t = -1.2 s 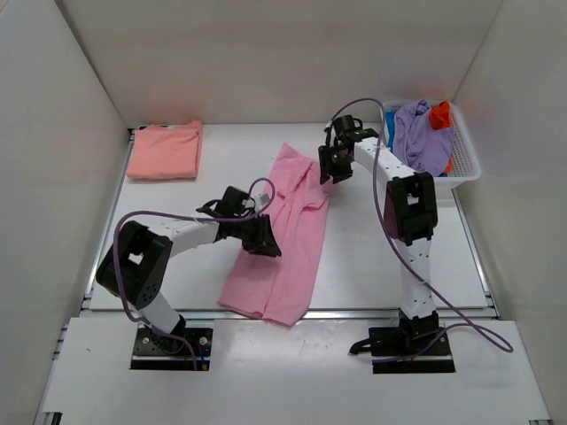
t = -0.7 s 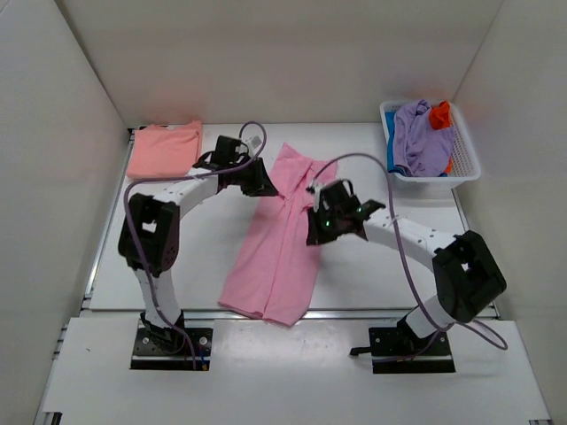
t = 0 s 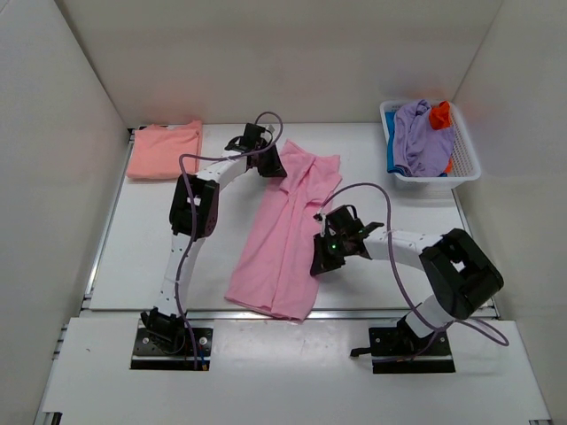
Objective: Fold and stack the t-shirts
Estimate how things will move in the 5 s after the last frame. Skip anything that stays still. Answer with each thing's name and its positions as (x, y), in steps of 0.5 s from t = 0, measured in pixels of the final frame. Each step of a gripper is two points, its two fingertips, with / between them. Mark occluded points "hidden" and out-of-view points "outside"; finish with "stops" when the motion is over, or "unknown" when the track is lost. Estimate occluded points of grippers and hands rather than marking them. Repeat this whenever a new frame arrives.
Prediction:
pink t-shirt: (284, 232) (282, 211) (282, 211) (282, 211) (282, 211) (283, 227) (281, 223) (282, 199) stops
robot's left gripper: (283, 175)/(284, 175) (265, 158)/(267, 157) (264, 165)/(276, 163) (225, 268)/(240, 265) (239, 269)/(246, 267) (248, 293)/(248, 293) (243, 274)/(243, 274) (247, 210)/(247, 210) (235, 202)/(245, 196) (241, 242)/(251, 236) (248, 237)/(248, 237)
robot's right gripper: (312, 271)/(314, 271) (313, 242)/(315, 241) (309, 224)/(329, 221) (323, 277)/(343, 279) (309, 280)/(317, 280) (317, 304)/(319, 304) (315, 289)/(317, 289) (312, 224)/(314, 224) (316, 205)/(329, 207) (311, 253)/(325, 257) (306, 247)/(308, 248)

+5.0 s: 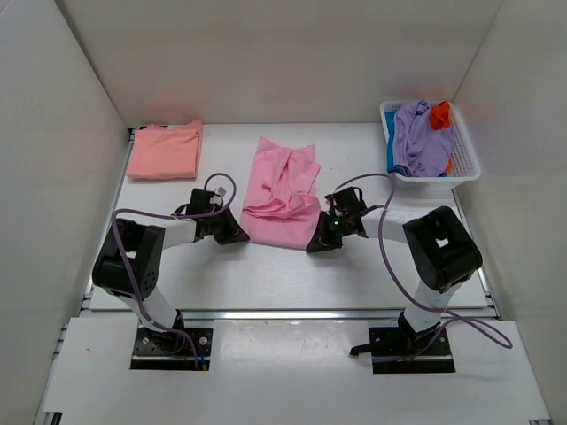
pink t-shirt: (281, 197) (282, 214) (282, 228) (280, 208) (274, 196) (274, 194) (272, 198) (241, 176) (203, 146) (183, 142) (172, 145)
robot's left gripper: (248, 237)/(248, 237) (254, 239)/(254, 239) (248, 274)/(248, 274) (250, 186)/(250, 186) (239, 186)/(255, 175) (234, 185)/(257, 182) (253, 198)/(253, 198) (217, 153)/(220, 154) (189, 130)/(192, 130) (154, 136)/(157, 136) (128, 141)/(152, 135)
robot's right gripper: (307, 249)/(308, 249) (316, 244)/(318, 245) (324, 286)/(326, 286) (315, 192)/(317, 192) (319, 185)/(335, 188) (333, 199)/(348, 201) (337, 201)/(349, 203) (334, 207)/(345, 209) (324, 213)/(333, 215) (317, 216)/(327, 218) (312, 224)/(322, 226)

